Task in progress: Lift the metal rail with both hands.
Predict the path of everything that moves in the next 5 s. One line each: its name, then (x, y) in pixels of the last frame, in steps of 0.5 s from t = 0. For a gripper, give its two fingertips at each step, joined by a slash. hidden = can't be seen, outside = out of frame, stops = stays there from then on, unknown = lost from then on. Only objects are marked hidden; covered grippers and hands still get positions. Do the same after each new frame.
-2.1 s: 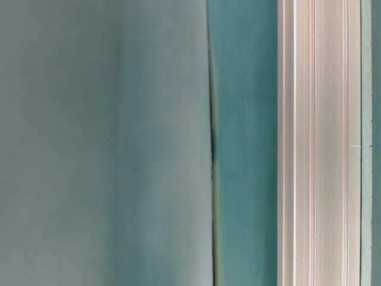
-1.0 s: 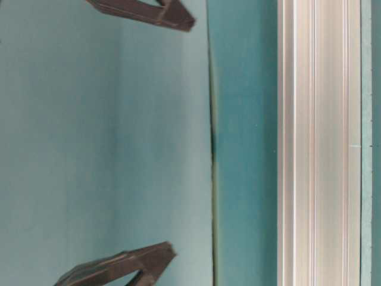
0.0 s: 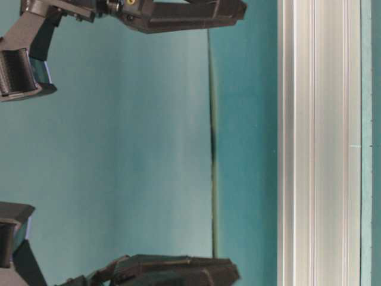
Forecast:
silver metal rail: (319, 145) (319, 145) (319, 145) (319, 145) (319, 145) (319, 145) (305, 144) (252, 142) (177, 140) (107, 141) (18, 135)
left gripper: (238, 275)/(233, 267) (274, 285)/(244, 266) (309, 285)/(280, 269) (326, 285)/(299, 271) (340, 285)/(315, 273) (348, 285)/(324, 274) (329, 285)/(306, 275) (270, 285)/(249, 277) (197, 285)/(177, 279) (133, 285)/(114, 282) outside
right gripper: (246, 8)/(238, 17) (275, 2)/(247, 21) (305, 0)/(274, 18) (325, 1)/(295, 17) (341, 2)/(314, 16) (351, 3)/(326, 16) (338, 2)/(314, 15) (285, 1)/(262, 9) (204, 0)/(183, 3) (132, 0)/(113, 0) outside

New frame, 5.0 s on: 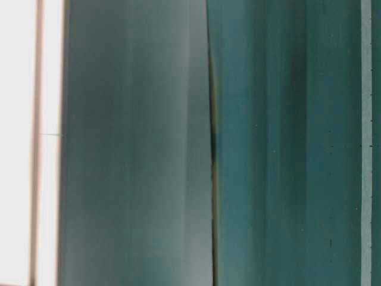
silver metal rail: (18, 135) hidden hidden hidden hidden hidden (87, 141) (174, 144) (253, 146) (277, 147) (301, 148)
left gripper: outside outside outside outside outside outside (114, 272)/(96, 265) (205, 272)/(186, 264) (286, 273)/(267, 262) (307, 274)/(287, 264) (327, 276)/(307, 266)
right gripper: outside outside outside outside outside outside (102, 0)/(85, 12) (187, 6)/(170, 18) (266, 11)/(248, 23) (298, 12)/(277, 24) (329, 12)/(307, 25)

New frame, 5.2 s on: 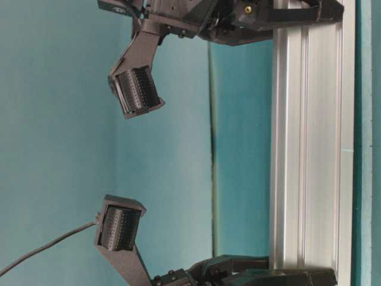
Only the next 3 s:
left gripper: (336, 277)/(316, 267) (339, 276)/(318, 266) (343, 275)/(321, 265) (353, 284)/(324, 268) (341, 285)/(307, 267) (254, 285)/(232, 267) (148, 285)/(137, 274)
right gripper: (343, 12)/(320, 25) (344, 10)/(321, 22) (346, 8)/(322, 21) (346, 7)/(319, 20) (325, 2)/(296, 18) (258, 2)/(236, 20) (172, 1)/(156, 12)

